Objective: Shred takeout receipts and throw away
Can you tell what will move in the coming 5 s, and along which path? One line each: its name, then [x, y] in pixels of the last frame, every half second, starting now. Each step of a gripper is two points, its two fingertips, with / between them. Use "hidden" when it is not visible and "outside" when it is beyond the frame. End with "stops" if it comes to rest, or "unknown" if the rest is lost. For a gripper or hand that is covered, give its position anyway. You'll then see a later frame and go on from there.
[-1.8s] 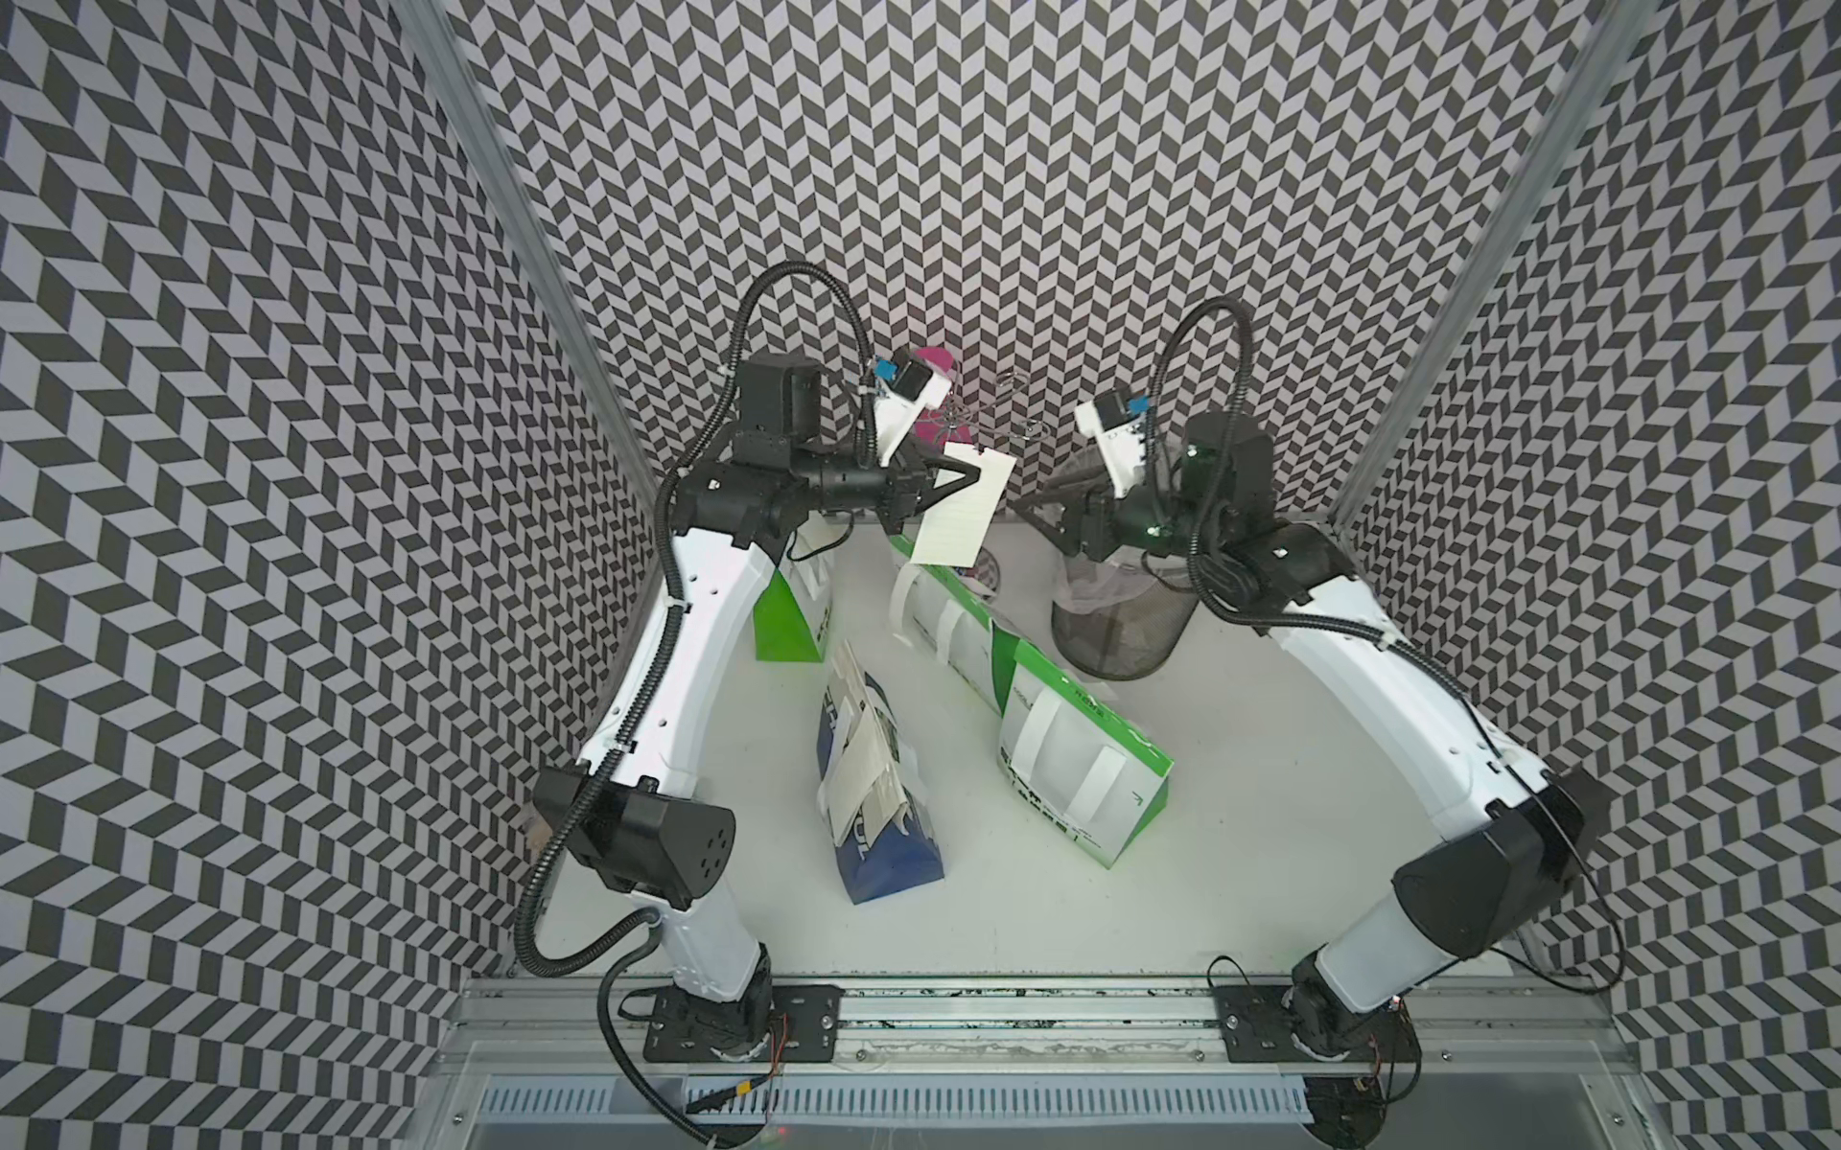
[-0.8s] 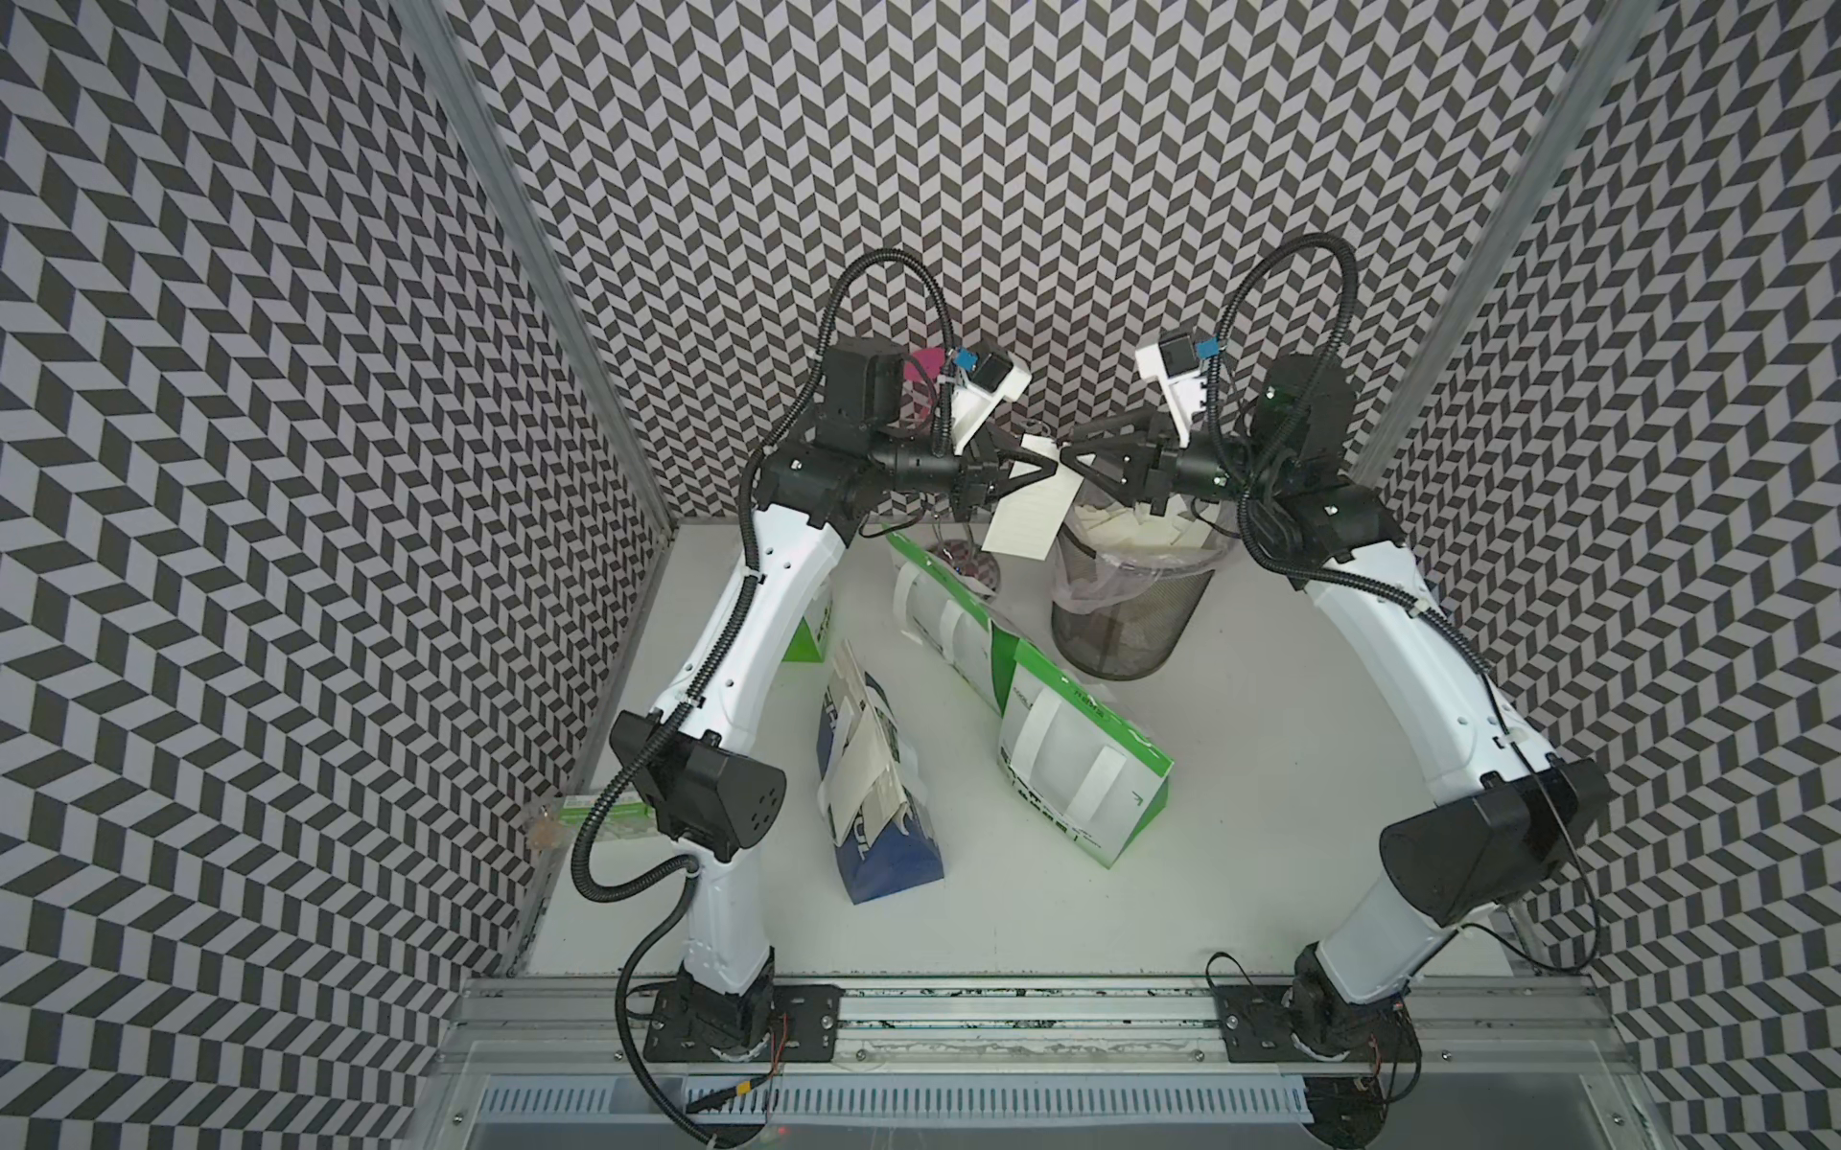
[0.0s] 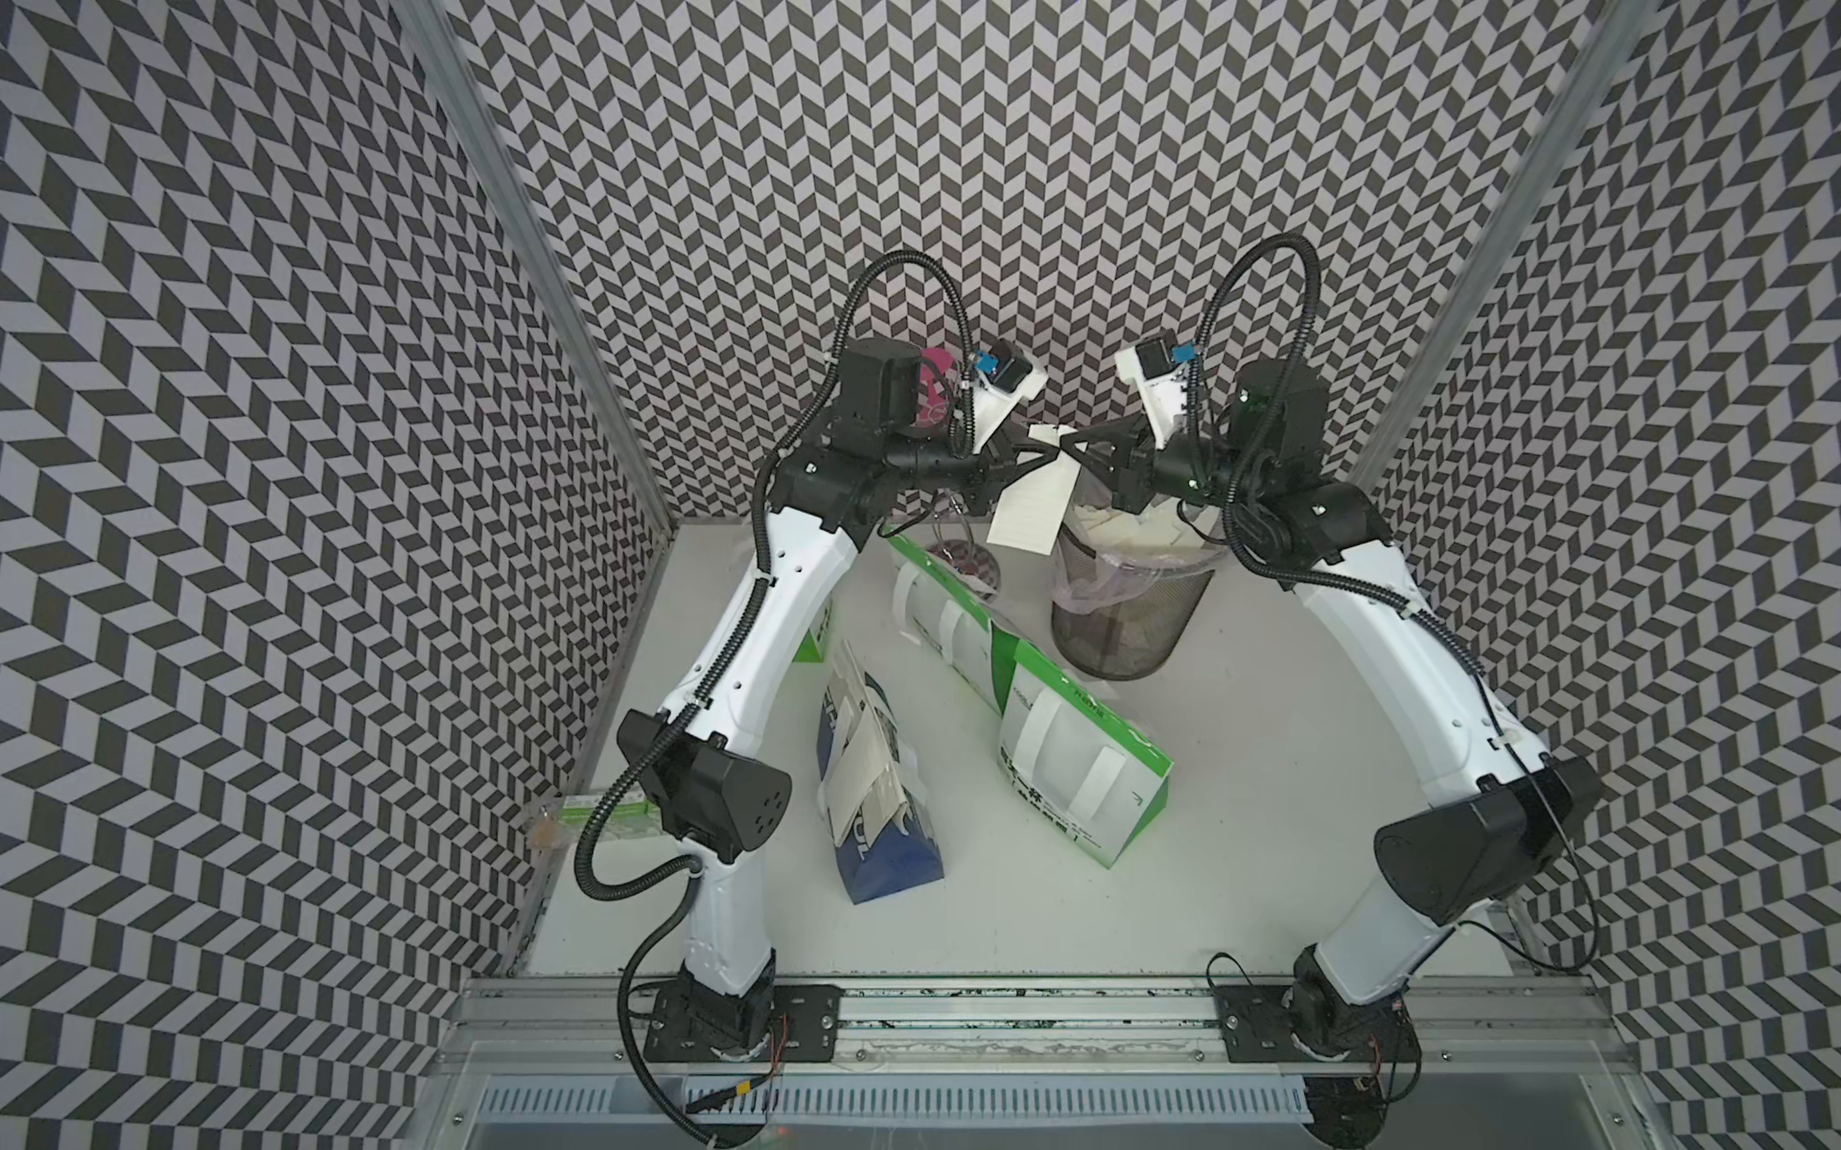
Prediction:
white paper receipt: [1036, 494] [1044, 492] [1048, 494] [1050, 483] [1044, 486] [1041, 492] [1037, 493] [1033, 494] [1047, 495] [1066, 496] [1085, 497]
robot's left gripper: [1057, 451]/[1058, 452] [1069, 443]/[1069, 444] [1071, 449]/[1072, 451] [1057, 431]/[1068, 453] [1060, 425]/[1068, 443] [1065, 436]/[1066, 437] [1070, 446]/[1071, 448] [1070, 453]/[1070, 455] [1061, 426]/[1062, 427] [1082, 428]/[1083, 429] [1100, 432]/[1101, 433]
robot's right gripper: [1061, 440]/[1062, 439] [1078, 429]/[1078, 429] [1080, 438]/[1081, 438] [1079, 435]/[1079, 435] [1074, 439]/[1074, 439] [1073, 444]/[1073, 444] [1086, 441]/[1086, 441] [1146, 413]/[1147, 413] [1176, 435]/[1199, 428] [1112, 482]/[1133, 454] [1084, 499]/[1088, 462]

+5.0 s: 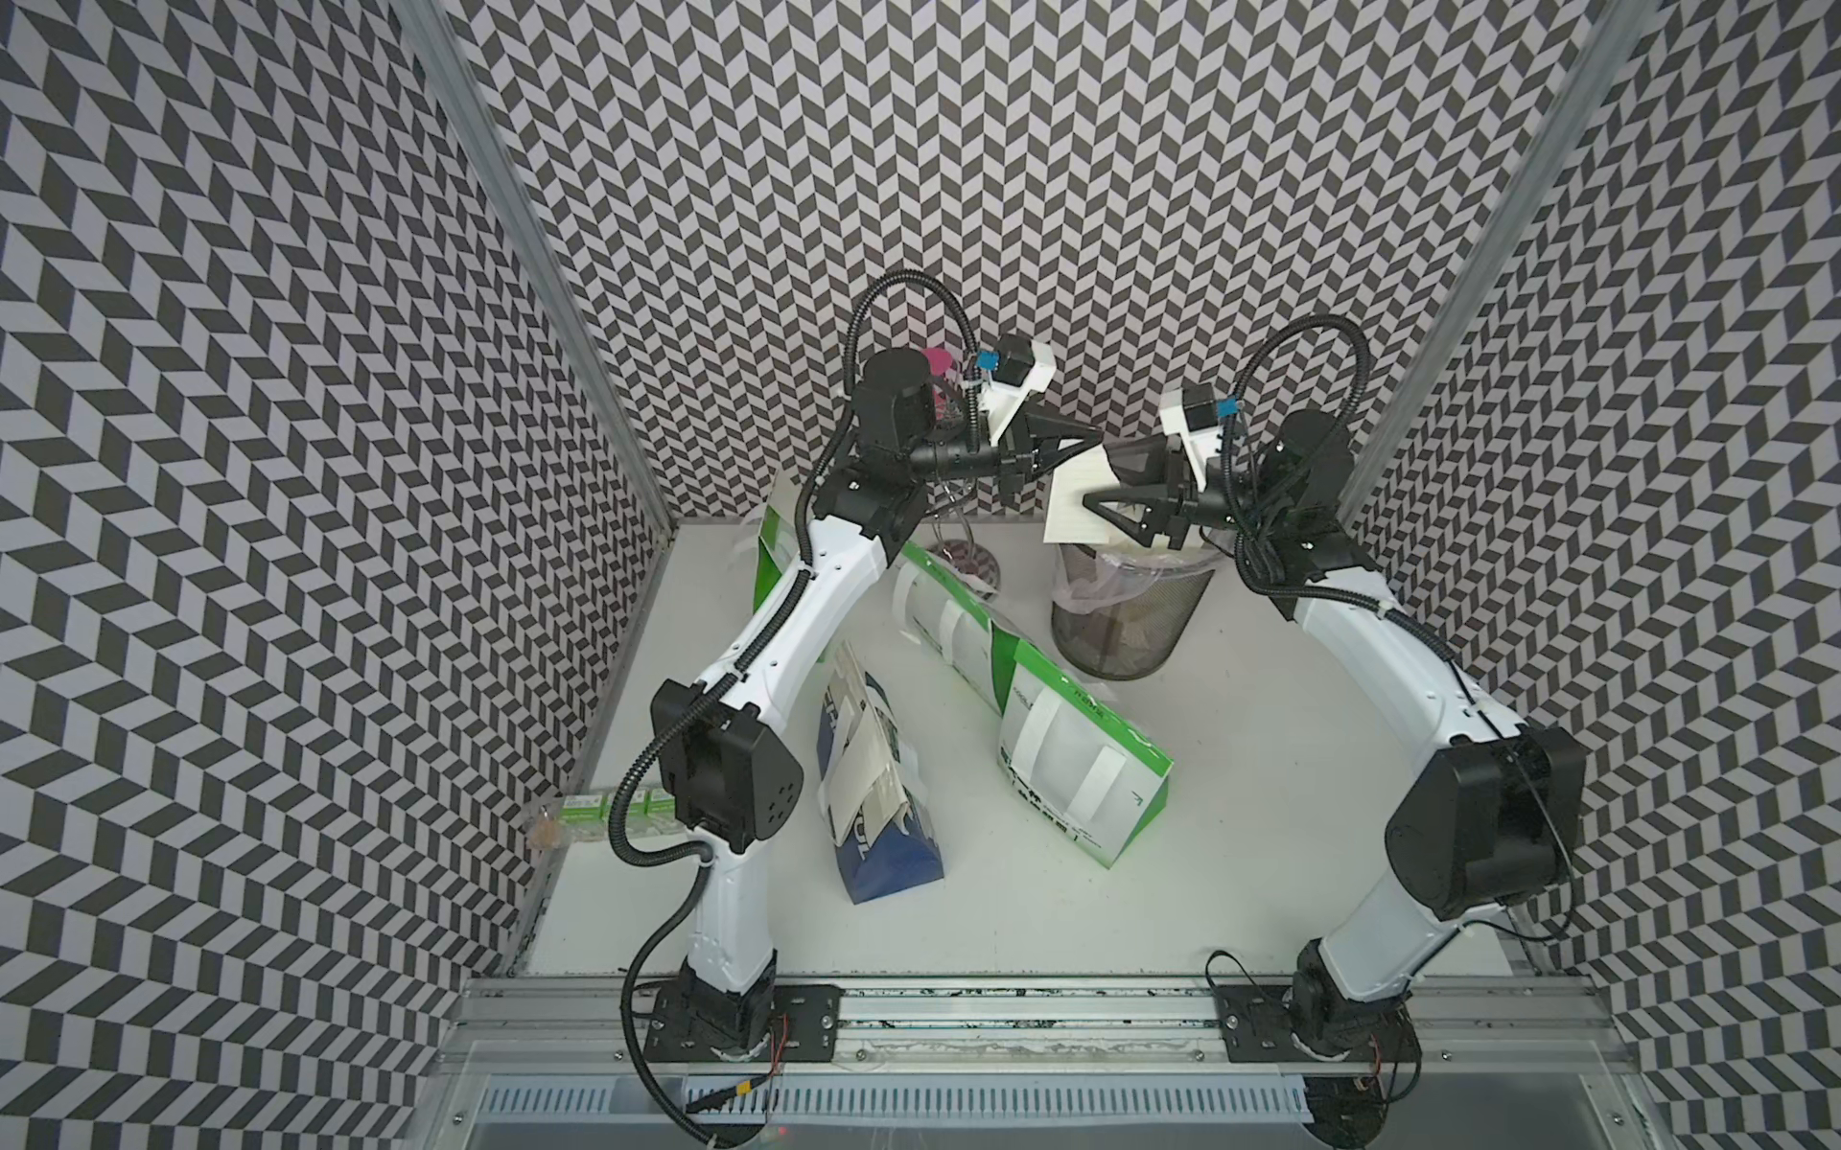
robot's right gripper: [1084, 499]/[1088, 462] [1066, 480]/[1066, 472] [1063, 491]/[1067, 473] [1067, 489]/[1067, 489] [1068, 489]/[1068, 489] [1063, 484]/[1063, 484] [1067, 466]/[1067, 465] [1089, 471]/[1090, 471] [1100, 459]/[1119, 435] [1085, 468]/[1094, 451] [1086, 459]/[1086, 459]

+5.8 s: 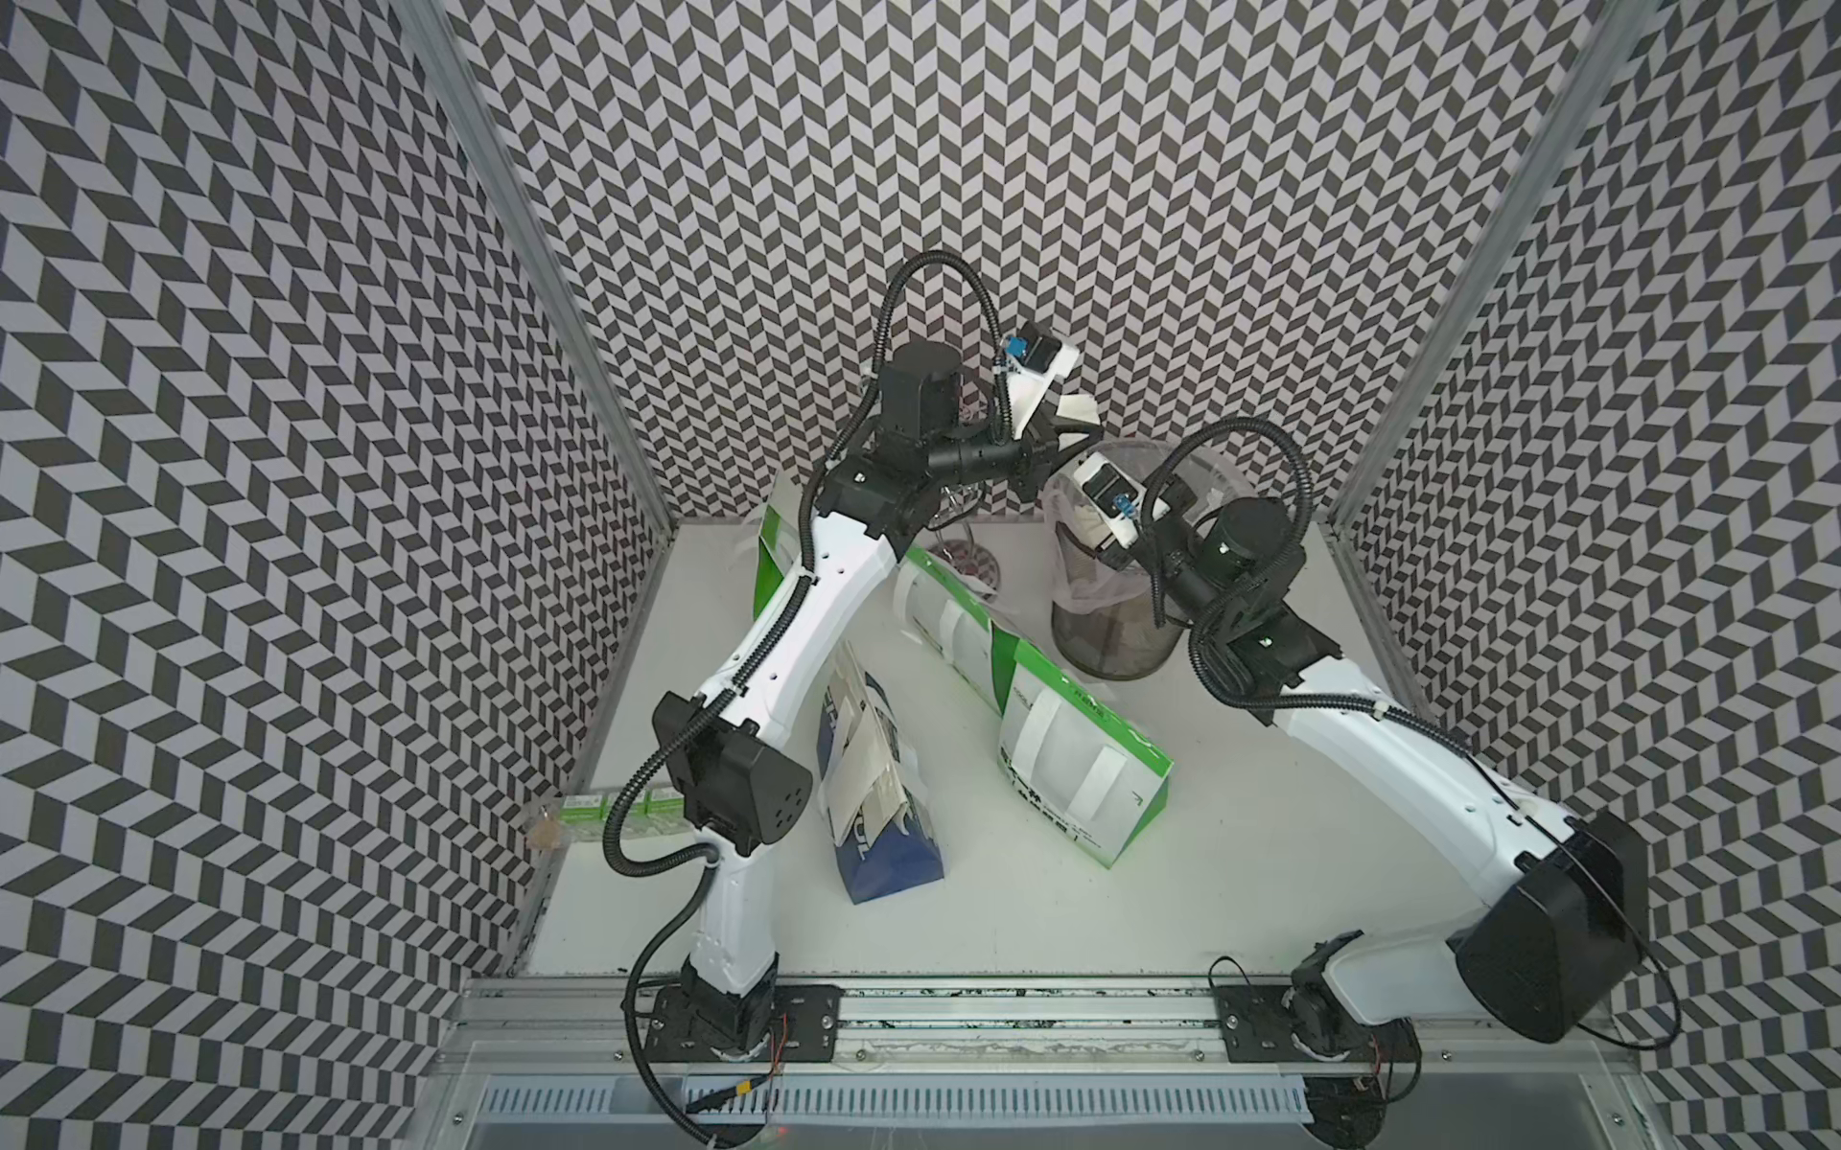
white paper receipt: [1079, 457] [1068, 432] [1055, 421] [1068, 431] [1086, 441] [1098, 449] [1098, 450] [1090, 437] [1083, 423] [1101, 483] [1120, 520]
robot's left gripper: [1098, 428]/[1099, 429] [1092, 403]/[1093, 404] [1082, 395]/[1083, 396] [1100, 408]/[1101, 409] [1121, 418]/[1122, 419] [1133, 429]/[1134, 430] [1134, 434]/[1134, 434] [1129, 420]/[1129, 421] [1107, 432]/[1108, 433] [1121, 477]/[1122, 478] [1109, 449]/[1140, 473]
robot's right gripper: [1078, 462]/[1078, 462] [1081, 491]/[1082, 491] [1178, 479]/[1179, 479] [1145, 426]/[1156, 420] [1097, 486]/[1113, 459] [1077, 488]/[1078, 467] [1074, 468]/[1074, 467] [1104, 443]/[1105, 443] [1191, 417]/[1192, 416] [1153, 457]/[1164, 451] [1135, 467]/[1172, 446]

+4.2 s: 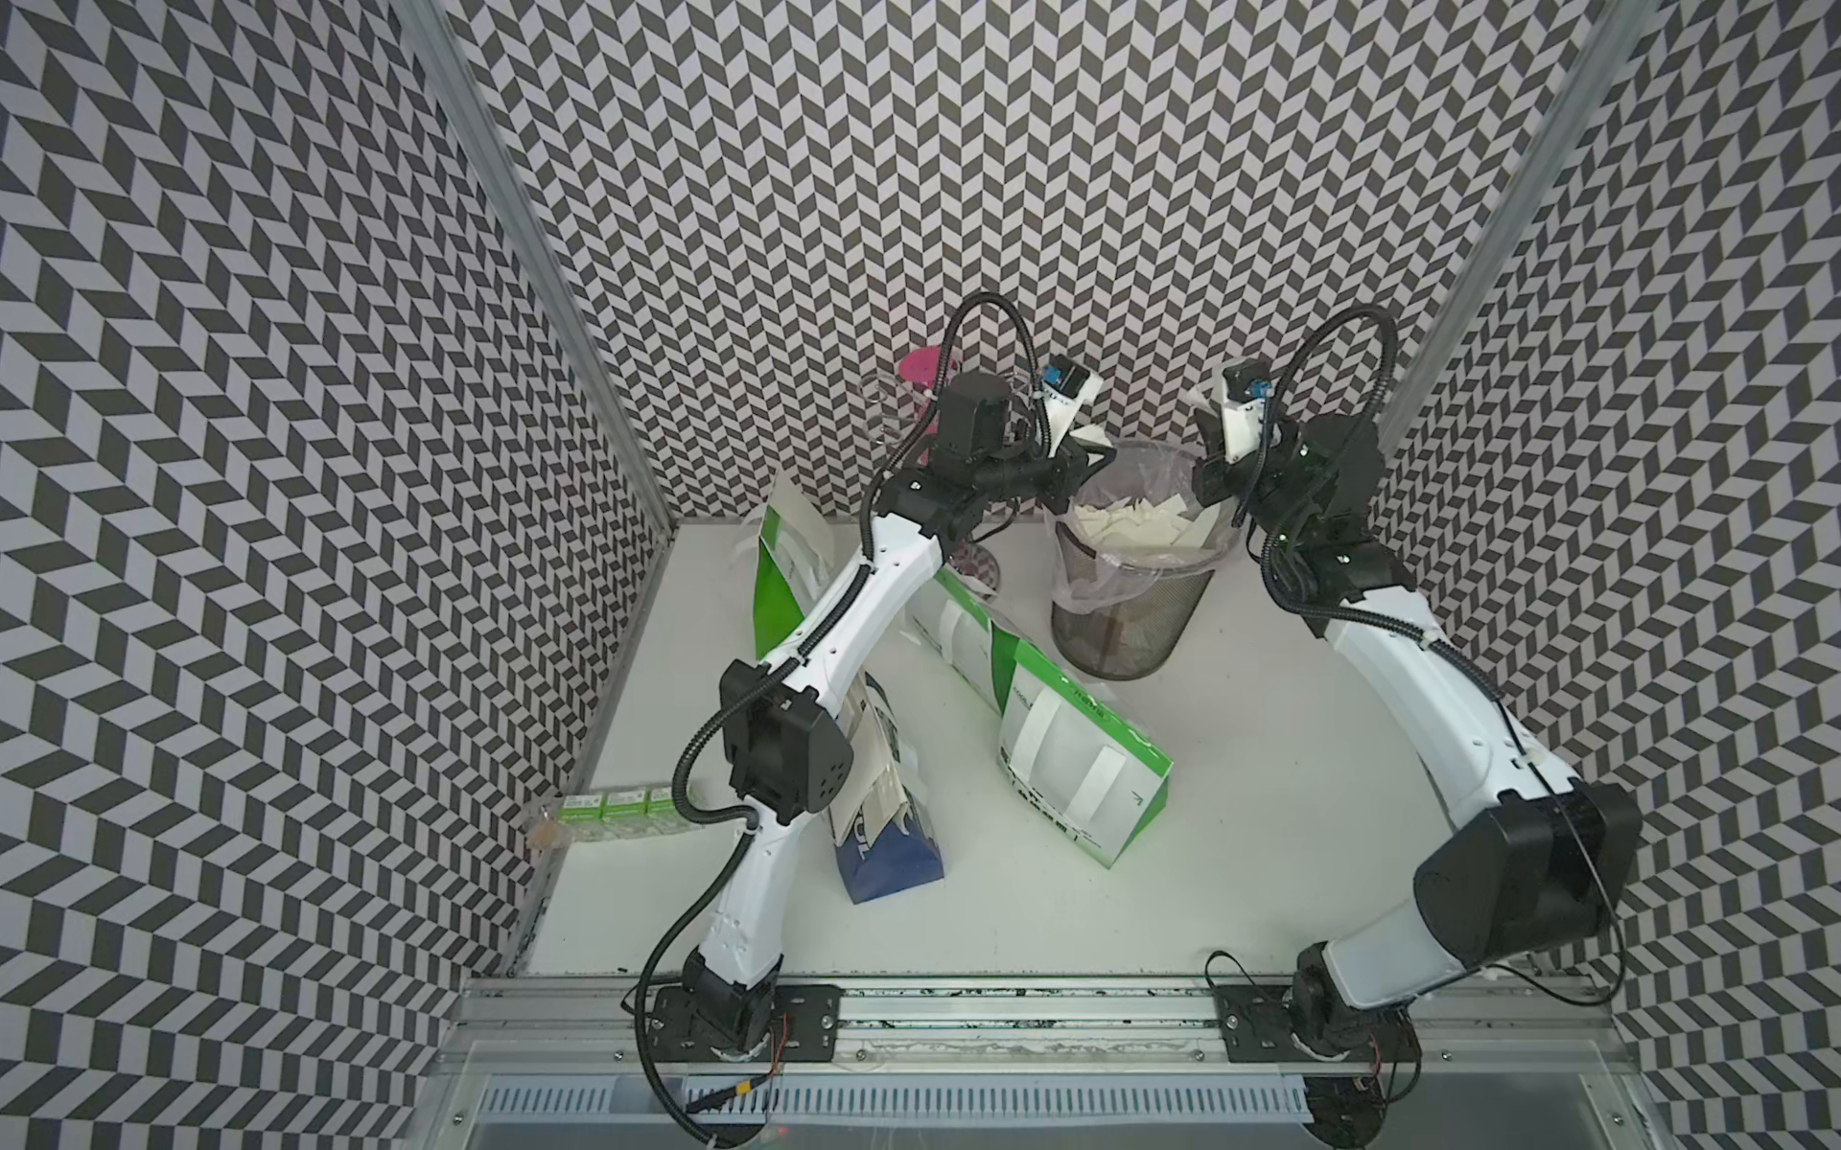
white paper receipt: [1090, 440] [1108, 512] [1128, 526] stops
narrow white paper receipt: [854, 770] [854, 770] [854, 770] [854, 770] [854, 770] [854, 770] [854, 770] [854, 770] [865, 752] [880, 733] [879, 733]
robot's left gripper: [1114, 453]/[1115, 453] [1120, 464]/[1127, 469] [1103, 440]/[1146, 476] [1045, 401]/[1097, 448] [856, 512]/[921, 554] [843, 652]/[897, 698] [845, 680]/[894, 723] [845, 676]/[896, 719] [842, 664]/[893, 711] [849, 680]/[892, 724] [880, 674]/[920, 720]
robot's right gripper: [1196, 411]/[1196, 411] [1132, 469]/[1163, 451] [1146, 459]/[1190, 434] [1131, 483]/[1177, 448] [1019, 562]/[1048, 515] [928, 704]/[954, 654] [900, 807]/[923, 767] [884, 802]/[900, 782] [912, 752]/[913, 752] [941, 726]/[941, 726] [943, 728]/[944, 728]

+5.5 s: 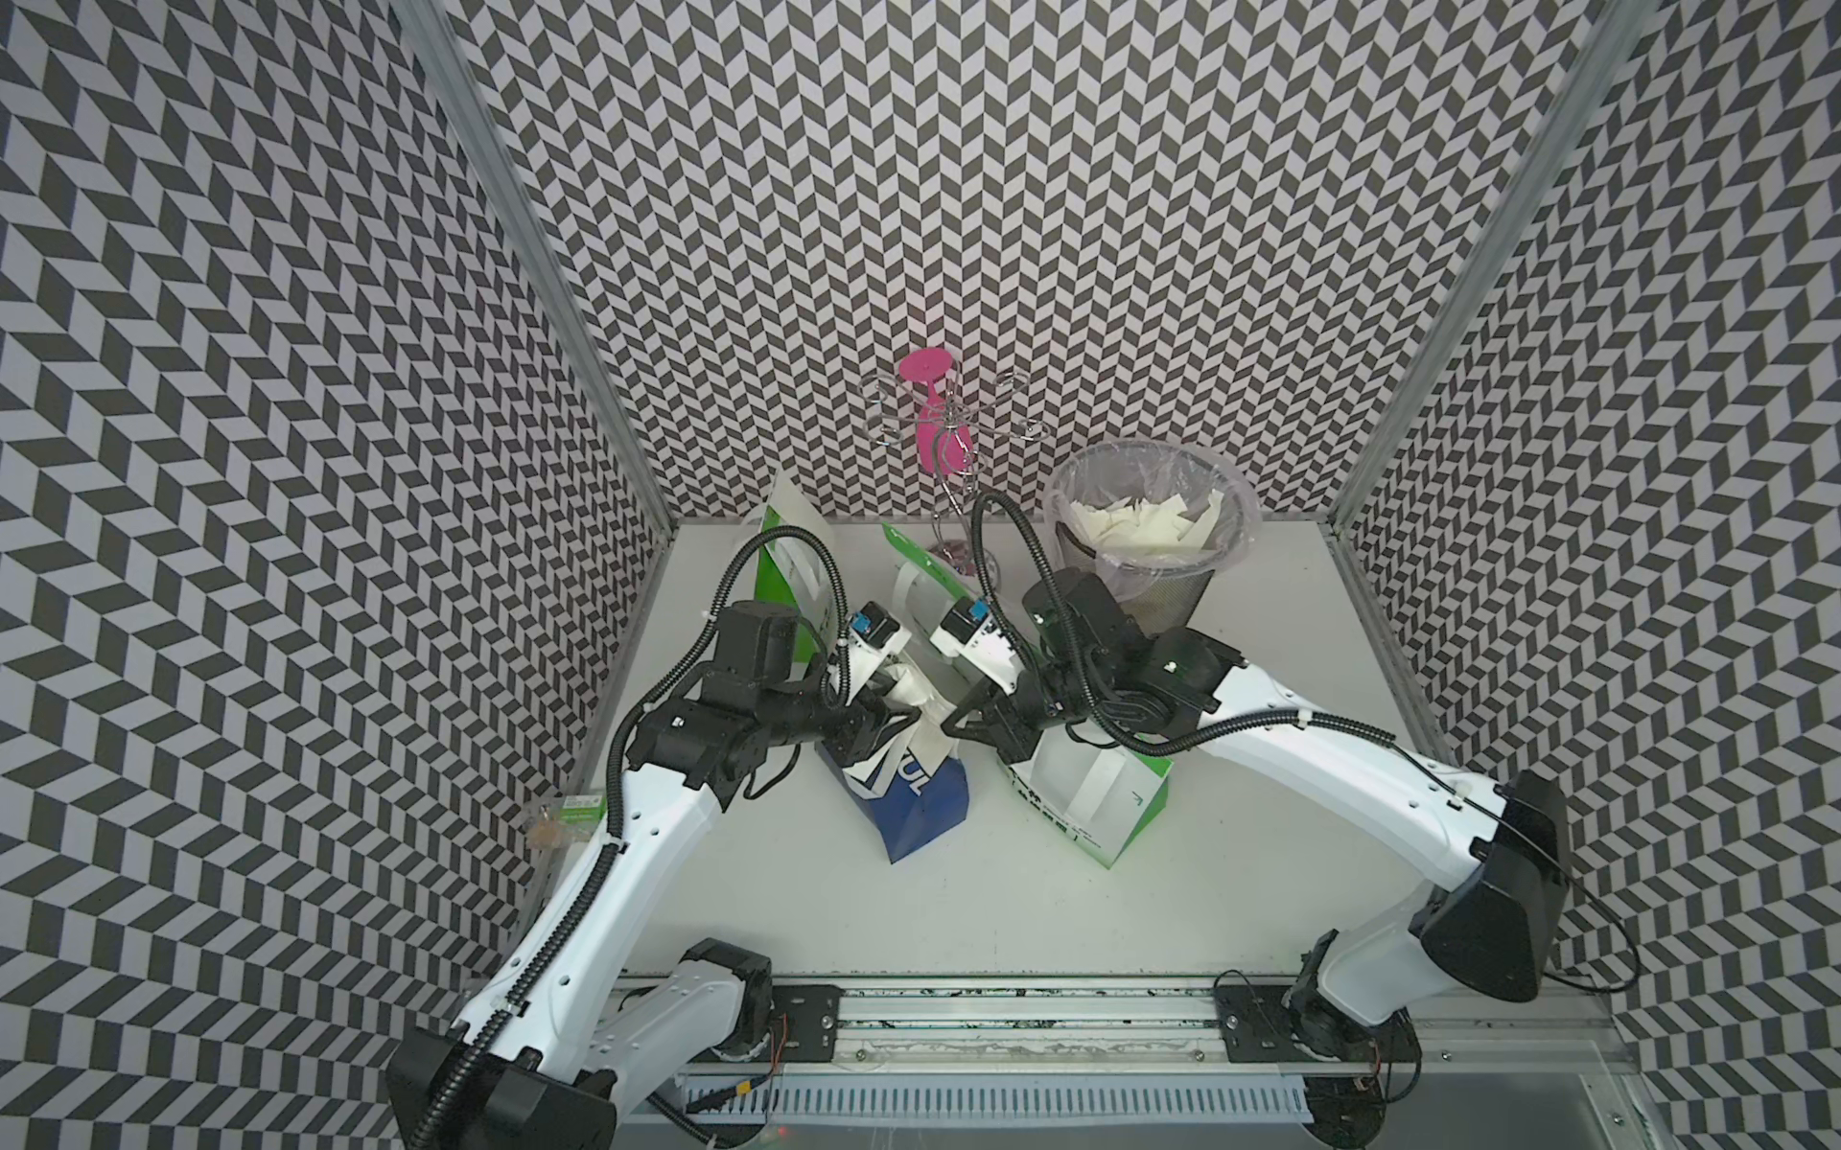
narrow white paper receipt: [877, 733] [875, 728] [869, 722] [883, 670] [949, 627] [1019, 592] [1049, 578] [1038, 557] [1038, 550] [1036, 555] [1030, 563]
robot's left gripper: [898, 688]/[919, 714] [900, 682]/[908, 690] [890, 673]/[891, 674] [885, 620]/[886, 621] [1010, 570]/[1010, 572] [1066, 534]/[1066, 535] [1077, 534]/[1077, 536] [1077, 502]/[1081, 525] [1083, 500]/[1084, 502] stops
robot's right gripper: [943, 729]/[943, 729] [943, 730]/[943, 729] [944, 725]/[944, 725] [943, 734]/[954, 714] [1007, 597]/[1025, 555] [1077, 567]/[1075, 518] [1065, 548]/[1065, 543] [1067, 524]/[1067, 523] [1066, 523]/[1066, 522] [1065, 541]/[1066, 515] [1062, 521]/[1062, 520]

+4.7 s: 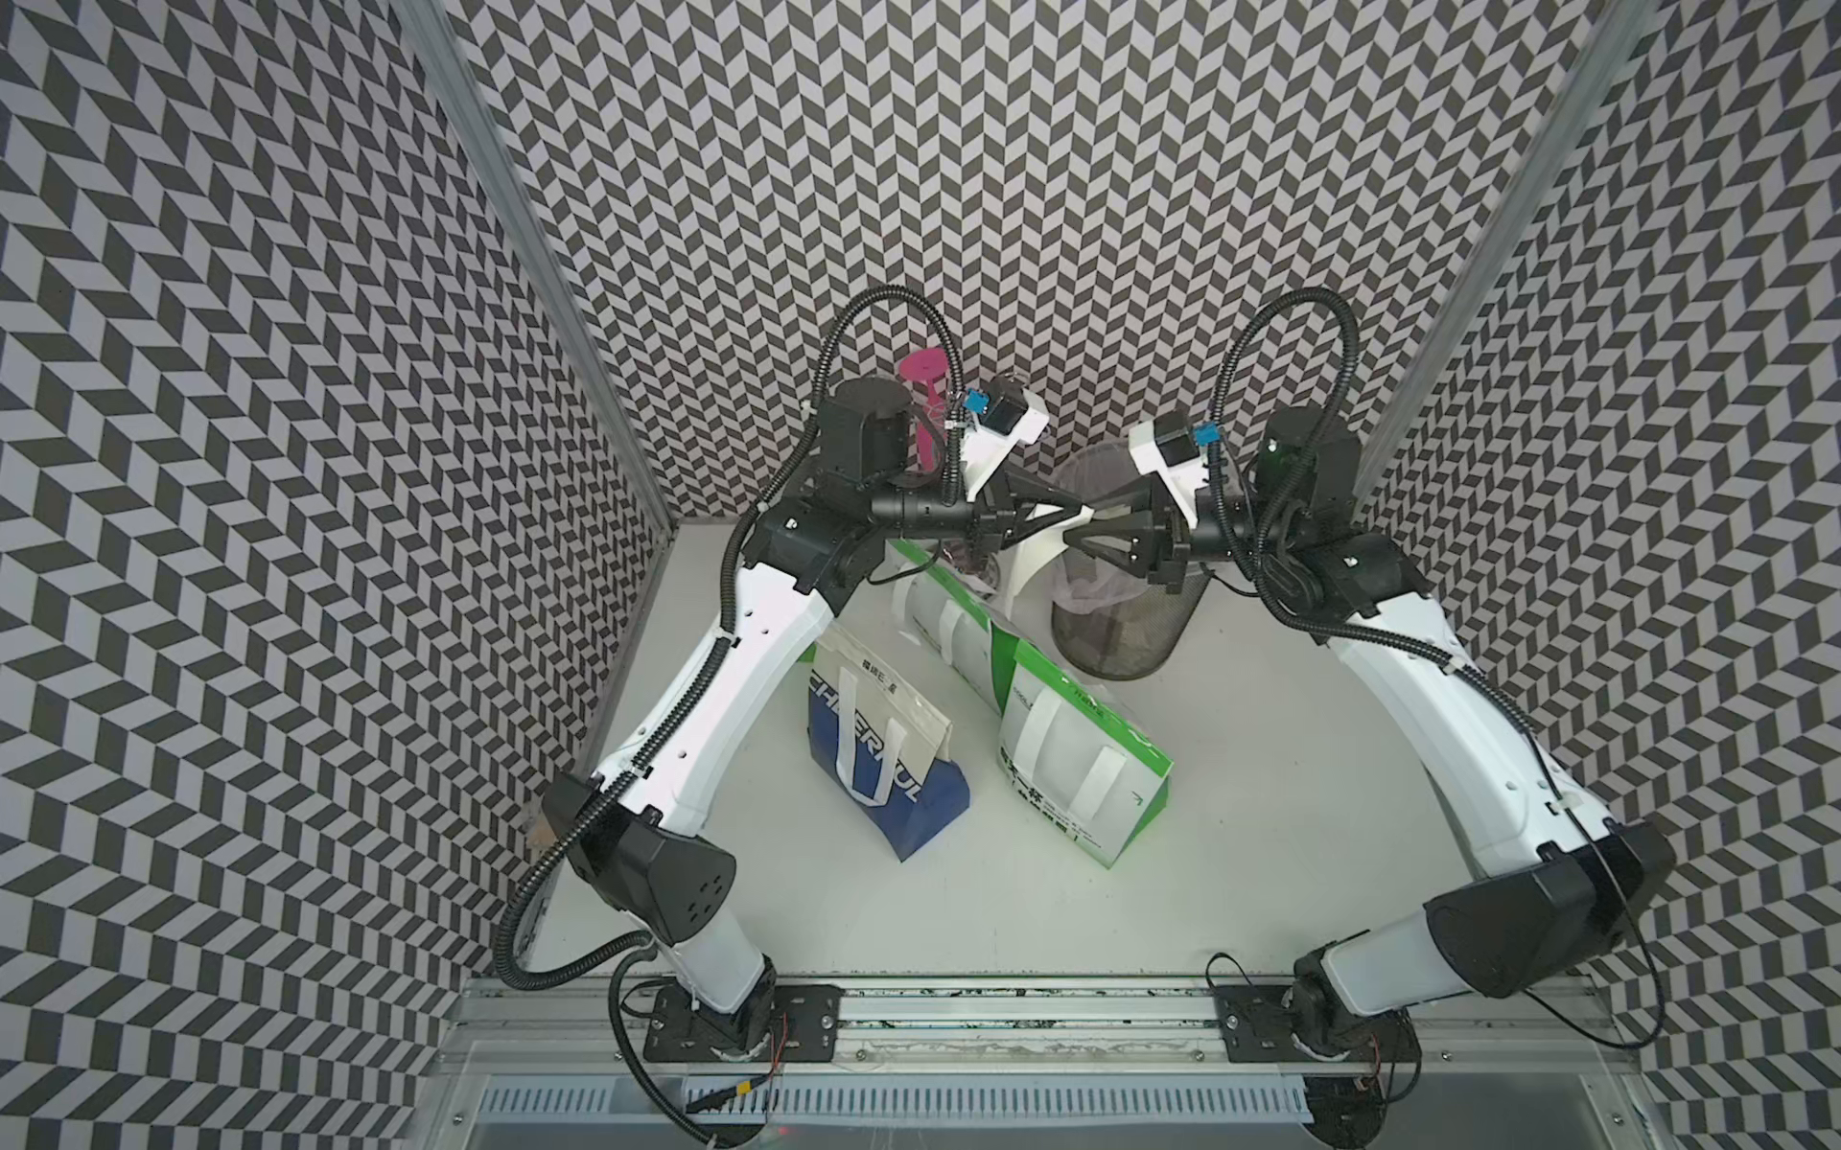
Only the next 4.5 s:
narrow white paper receipt: [1033, 558] [1033, 559] [1036, 532] [1039, 502] [1054, 498] [1069, 494] [1080, 490] [1082, 485] [1085, 480] [1098, 485]
robot's left gripper: [1079, 505]/[1080, 506] [1075, 497]/[1075, 498] [1059, 465]/[1061, 466] [1033, 447]/[1035, 448] [1043, 404]/[1044, 405] [1093, 421]/[1094, 422] [1116, 428]/[1116, 429] [1121, 437]/[1121, 439] [1104, 408]/[1105, 409] [1105, 424]/[1106, 425]
robot's right gripper: [1065, 535]/[1065, 520] [1059, 515]/[1059, 514] [1081, 494]/[1081, 494] [1196, 442]/[1196, 442] [1182, 422]/[1199, 413] [1105, 470]/[1130, 438] [1089, 491]/[1090, 458] [1070, 478]/[1070, 478] [1076, 449]/[1076, 448] [1102, 464]/[1102, 464]

